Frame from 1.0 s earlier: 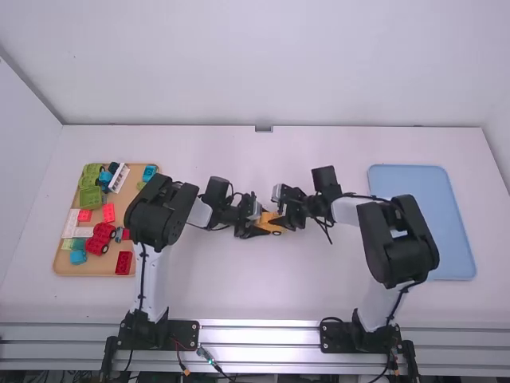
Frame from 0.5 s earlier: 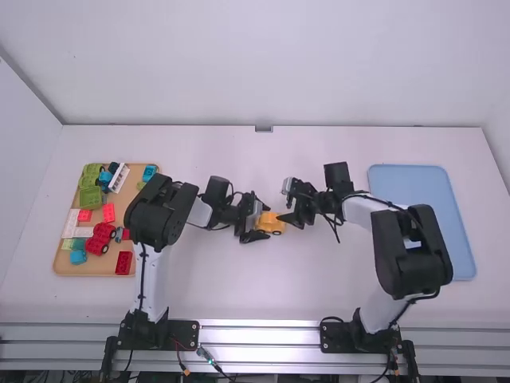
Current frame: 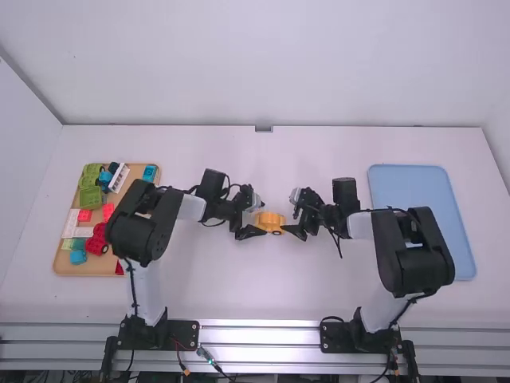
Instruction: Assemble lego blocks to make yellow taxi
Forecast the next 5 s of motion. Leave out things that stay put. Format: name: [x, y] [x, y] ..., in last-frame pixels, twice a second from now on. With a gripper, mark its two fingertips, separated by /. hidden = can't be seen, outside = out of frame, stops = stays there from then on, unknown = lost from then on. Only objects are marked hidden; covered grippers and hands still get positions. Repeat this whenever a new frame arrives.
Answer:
yellow toy taxi: [270, 223] [270, 222] [269, 220] [281, 209] [334, 184] [359, 188] [377, 200] [395, 212] hidden [398, 215] hidden
robot's left gripper: [265, 207]/[266, 233] [232, 179]/[239, 207] [228, 179]/[236, 206] [228, 179]/[236, 206] [227, 172]/[235, 200] [223, 168]/[233, 196] [223, 167]/[233, 195] [217, 160]/[232, 185] [219, 150]/[242, 170] [205, 139]/[232, 159] [166, 157]/[192, 164]
robot's right gripper: [281, 227]/[290, 199] [273, 233]/[278, 207] [263, 231]/[267, 209] [265, 220]/[270, 205] [316, 191]/[326, 179] [384, 192]/[401, 189] [387, 206]/[407, 206] [388, 200]/[419, 201] [349, 168]/[382, 159] [308, 162]/[339, 144] [348, 169]/[376, 164]

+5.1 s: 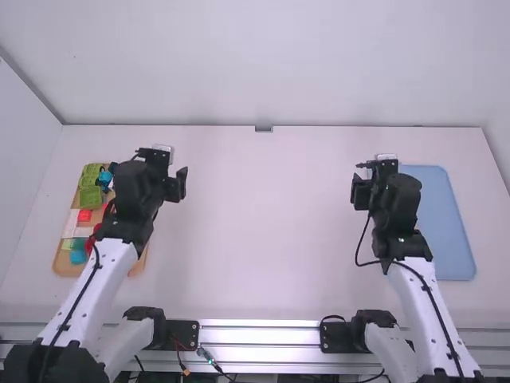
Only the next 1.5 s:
robot's left gripper: [163, 163]/[187, 168] [162, 198]/[174, 199] [170, 226]/[170, 226] [168, 225]/[168, 225]
robot's right gripper: [354, 174]/[380, 171] [357, 206]/[369, 206] [357, 231]/[358, 231] [362, 224]/[362, 224]

